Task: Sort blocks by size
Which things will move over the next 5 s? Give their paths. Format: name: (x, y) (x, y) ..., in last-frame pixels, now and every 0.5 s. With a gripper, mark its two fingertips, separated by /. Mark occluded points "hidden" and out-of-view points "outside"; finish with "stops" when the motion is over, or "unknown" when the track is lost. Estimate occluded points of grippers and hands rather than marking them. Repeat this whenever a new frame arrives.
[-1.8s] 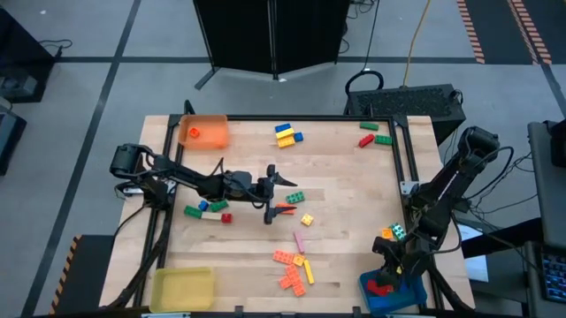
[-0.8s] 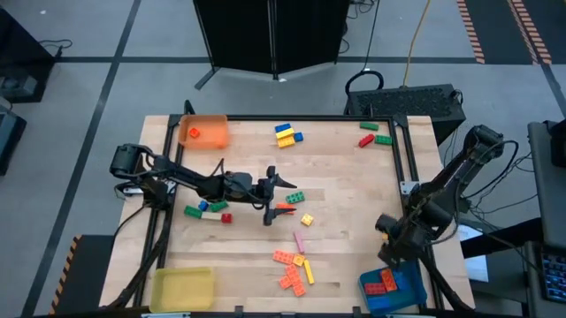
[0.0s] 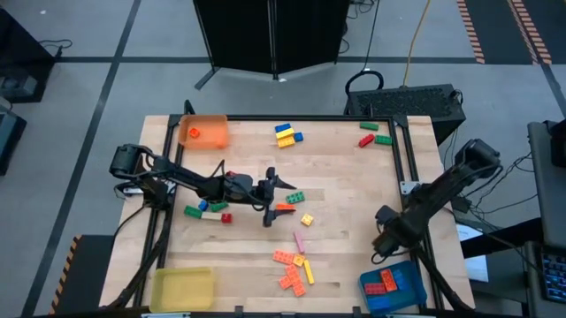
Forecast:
green rectangular brick: hidden hidden hidden hidden hidden hidden hidden hidden (356, 241) (367, 259) (374, 270)
robot's right gripper: (400, 231)/(403, 228) (399, 232)/(400, 232) (381, 225)/(382, 225) (369, 214)/(370, 212) (369, 226)/(376, 213) (366, 226)/(370, 218) (360, 220)/(364, 214) (351, 216)/(355, 210) (348, 246)/(348, 239) (364, 266)/(364, 259) (372, 278)/(372, 270)

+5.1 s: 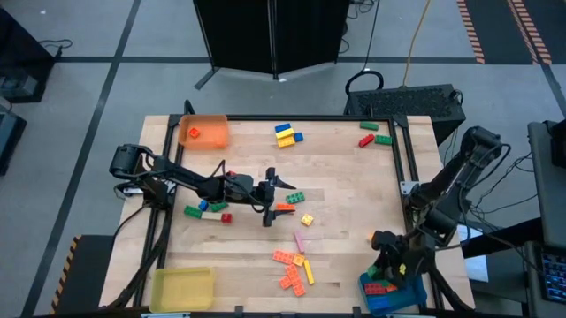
green rectangular brick: (375, 272) (378, 284) (378, 285) (377, 287) stops
robot's right gripper: (373, 280)/(373, 271) (374, 293)/(376, 285) (376, 291)/(379, 284) (376, 290)/(380, 279) (377, 286)/(383, 273) (364, 264)/(368, 251) (362, 237)/(371, 226) (370, 243)/(379, 231) (371, 243)/(379, 231) (373, 242)/(381, 230) (370, 240)/(374, 233)

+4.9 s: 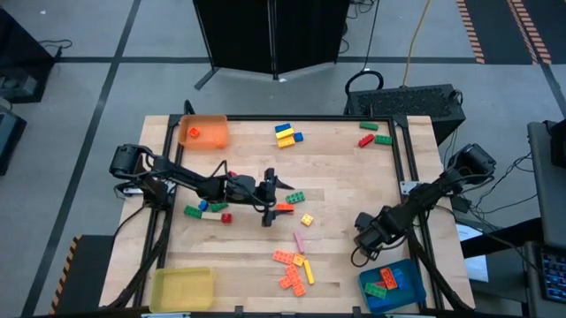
yellow-orange square brick: hidden hidden (332, 219) (318, 212) (301, 205) (293, 204) stops
robot's right gripper: (371, 241)/(376, 232) (364, 236)/(368, 229) (341, 228)/(345, 222) (316, 216)/(318, 210) (295, 210)/(297, 203) (286, 212)/(287, 205) stops

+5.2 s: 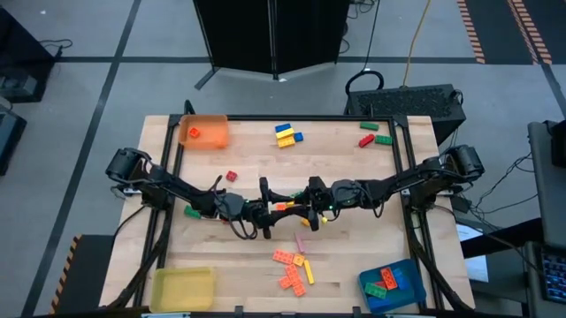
yellow-orange square brick: (290, 202) (289, 200) (276, 185) (271, 176) hidden (220, 126) hidden hidden hidden hidden hidden
robot's left gripper: (294, 200)/(294, 210) (292, 193)/(293, 203) (279, 176)/(281, 185) (267, 161)/(270, 170) (236, 134)/(241, 141) (214, 122)/(221, 127) (207, 126)/(214, 131) (205, 125)/(215, 131) (208, 125)/(218, 133) (215, 119)/(225, 128) (236, 140)/(242, 153)
robot's right gripper: (285, 209)/(286, 202) (284, 209)/(285, 199) (291, 198)/(293, 186) (295, 184)/(299, 172) (302, 157)/(307, 147) (304, 153)/(310, 144) (304, 153)/(310, 144) (304, 153)/(310, 144) (305, 157)/(311, 146) (303, 165)/(308, 154) (299, 182)/(302, 171)

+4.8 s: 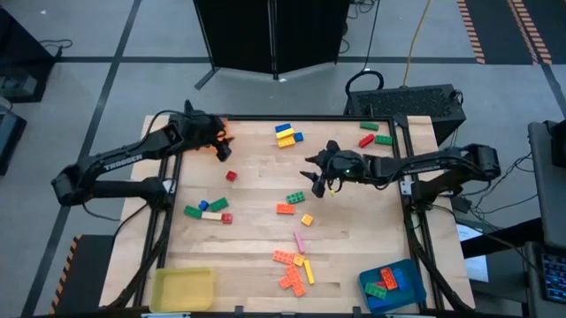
yellow square brick: (307, 220) (307, 220) (307, 220) (307, 220) (306, 220) (305, 221) (301, 217) (281, 220) (272, 215) (272, 209) (271, 208)
robot's left gripper: (226, 127)/(234, 139) (250, 154)/(252, 168) (254, 173)/(255, 188) (260, 181)/(259, 197) (268, 184)/(267, 200) (268, 185)/(267, 200) (268, 186)/(267, 202) (267, 201)/(263, 215) (268, 207)/(263, 220) (268, 206)/(264, 219) (272, 202)/(268, 215)
robot's right gripper: (299, 171)/(304, 160) (301, 201)/(304, 191) (308, 220)/(312, 210) (305, 227)/(309, 216) (305, 225)/(311, 214) (303, 226)/(308, 215) (299, 220)/(301, 213) (280, 225)/(281, 217) (271, 219)/(271, 212) (270, 215)/(270, 208) (269, 209)/(269, 202)

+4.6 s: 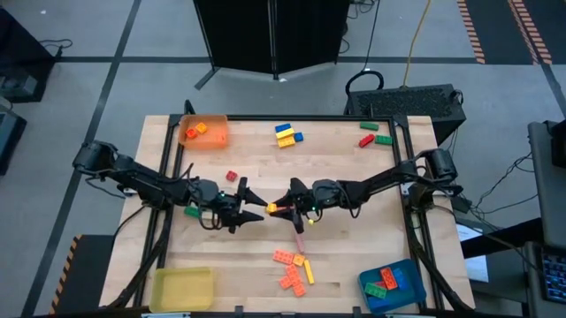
yellow square brick: (272, 208) (271, 208) (271, 208) (268, 202) (254, 176) (240, 151) (227, 130) (217, 130) hidden hidden hidden
robot's left gripper: (268, 205)/(264, 218) (274, 202)/(270, 215) (276, 204)/(272, 215) (275, 205)/(273, 211) (274, 191)/(274, 197) (257, 155)/(259, 160) (221, 126)/(226, 130) (212, 128)/(216, 131) (210, 128)/(218, 132) (222, 134)/(230, 141) (233, 167)/(237, 178)
robot's right gripper: (269, 211)/(270, 205) (269, 209)/(269, 202) (270, 210)/(270, 203) (270, 210)/(270, 204) (271, 206)/(272, 194) (290, 198)/(295, 183) stops

